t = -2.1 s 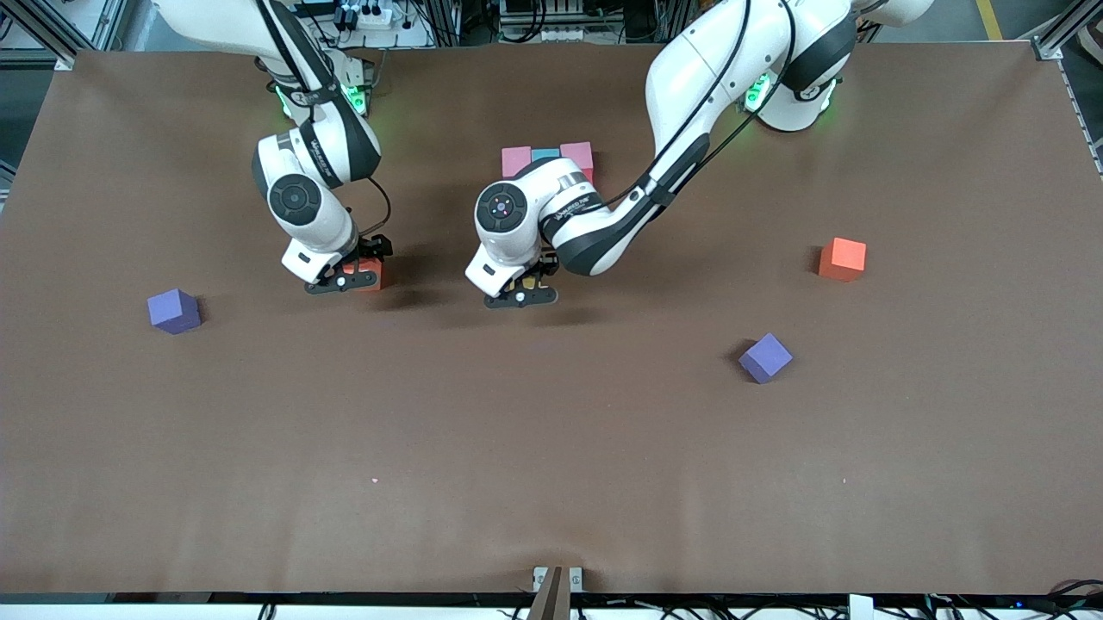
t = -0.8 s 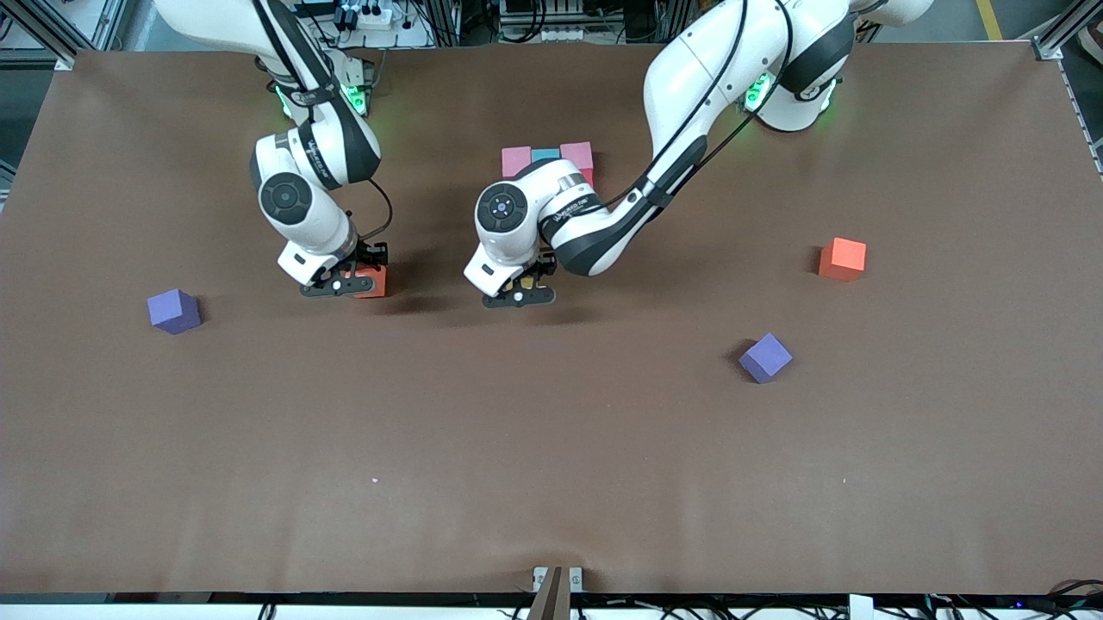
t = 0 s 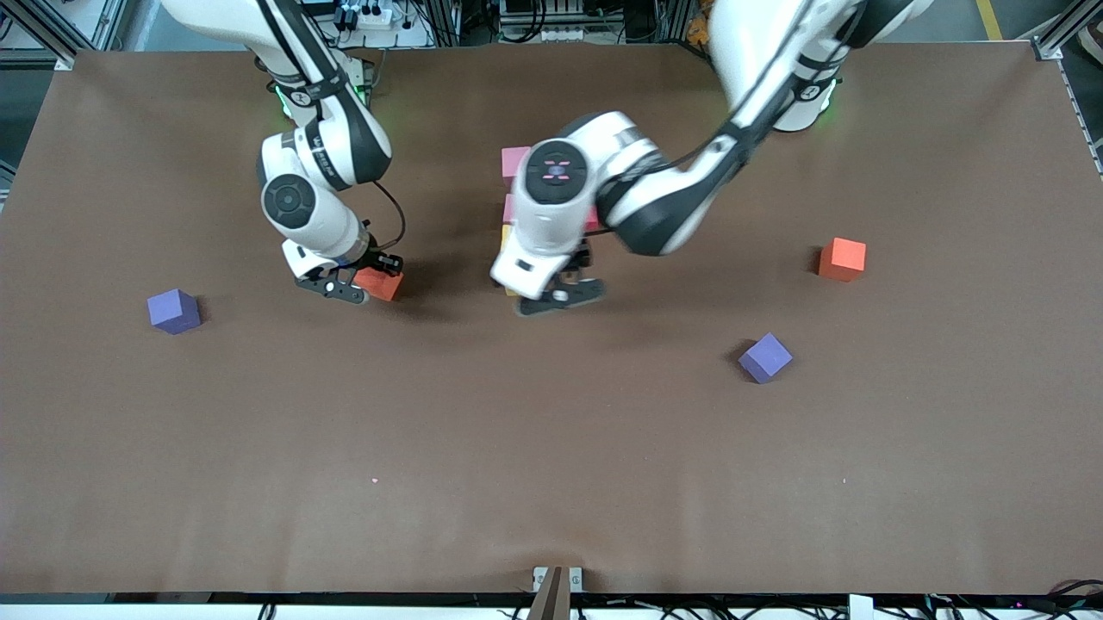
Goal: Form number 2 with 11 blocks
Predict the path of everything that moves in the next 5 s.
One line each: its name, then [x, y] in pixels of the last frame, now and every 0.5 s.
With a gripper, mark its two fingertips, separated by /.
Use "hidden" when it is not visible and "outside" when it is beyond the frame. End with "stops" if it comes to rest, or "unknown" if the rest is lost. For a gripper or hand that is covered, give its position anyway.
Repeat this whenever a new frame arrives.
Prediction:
orange block: [379, 281] [417, 274] [488, 279] [536, 281] [549, 275] stops
purple block: [765, 358] [765, 358] [765, 358] [765, 358] [765, 358] [765, 358] [765, 358] [765, 358] [765, 356] [751, 360] [718, 357]
robot's left gripper: [513, 285]/[563, 273] [627, 320]/[682, 302] [766, 359]/[819, 338] [800, 369]/[844, 344] [775, 377]/[810, 346] [765, 369]/[799, 340] [759, 369]/[792, 340] [757, 369]/[790, 340] [761, 364]/[780, 347] [753, 373]/[770, 355] [718, 369]/[732, 348]
robot's right gripper: [369, 265]/[392, 272] [412, 254]/[434, 266] [482, 257]/[501, 272] [545, 264]/[560, 285] [559, 254]/[569, 277] [562, 258]/[569, 281] [553, 261]/[560, 284] stops

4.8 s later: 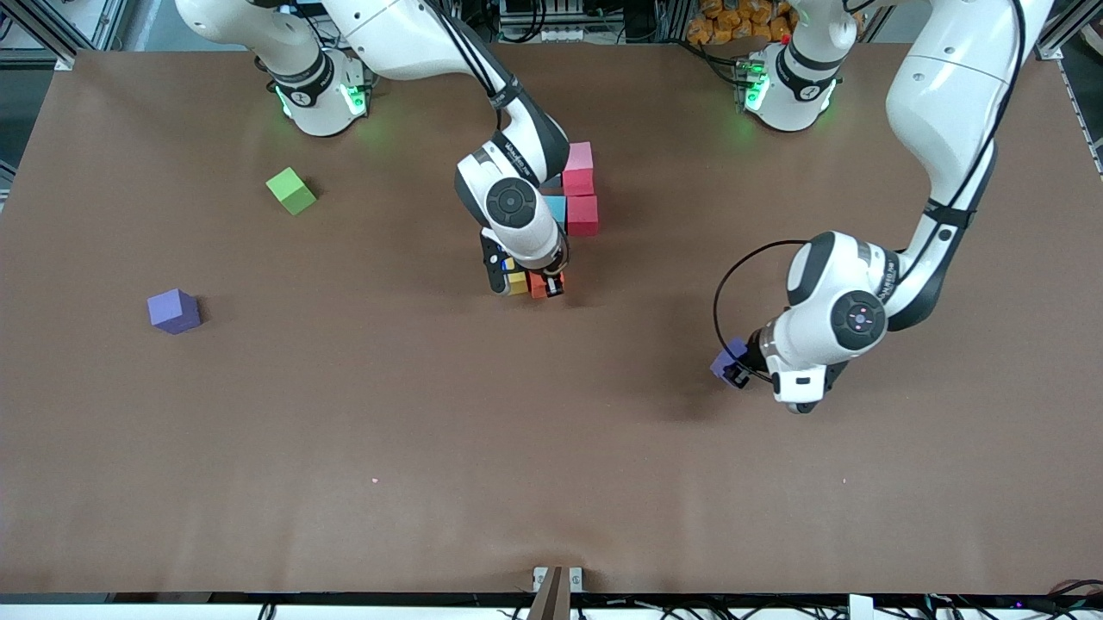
purple block: [734, 362] [699, 351] [682, 325] [663, 300] [630, 288] [609, 281] [593, 277] [582, 274] stops
robot's left gripper: [730, 372]/[745, 352] [696, 362]/[707, 339] [674, 342]/[680, 317] [663, 314]/[665, 289] [632, 297]/[630, 272] [600, 290]/[598, 265] [586, 286]/[585, 262] [583, 282]/[583, 258] [587, 288]/[586, 256] [595, 294]/[591, 247] [638, 299]/[657, 251]
robot's right gripper: [551, 263]/[557, 286] [551, 263]/[557, 286] [549, 258]/[556, 286] [548, 244]/[558, 285] [518, 241]/[532, 285] [396, 305]/[417, 350] [238, 326]/[271, 363] [166, 285]/[217, 297] [120, 266]/[184, 268] [82, 264]/[153, 260] [64, 225]/[138, 222]

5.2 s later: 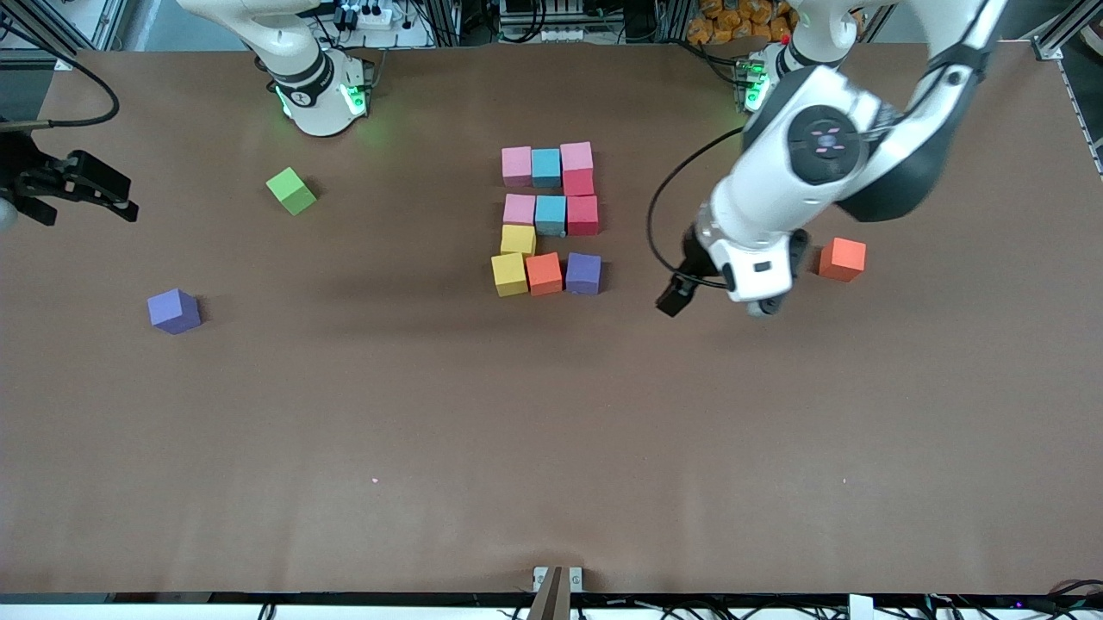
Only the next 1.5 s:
robot's left gripper: [663, 304]/[689, 257] [774, 322]/[818, 287] [880, 305]/[942, 288] [981, 245]/[1052, 236]
robot's right gripper: [59, 220]/[134, 216] [34, 215]/[112, 211] [34, 216]/[113, 212] [22, 218]/[100, 216]

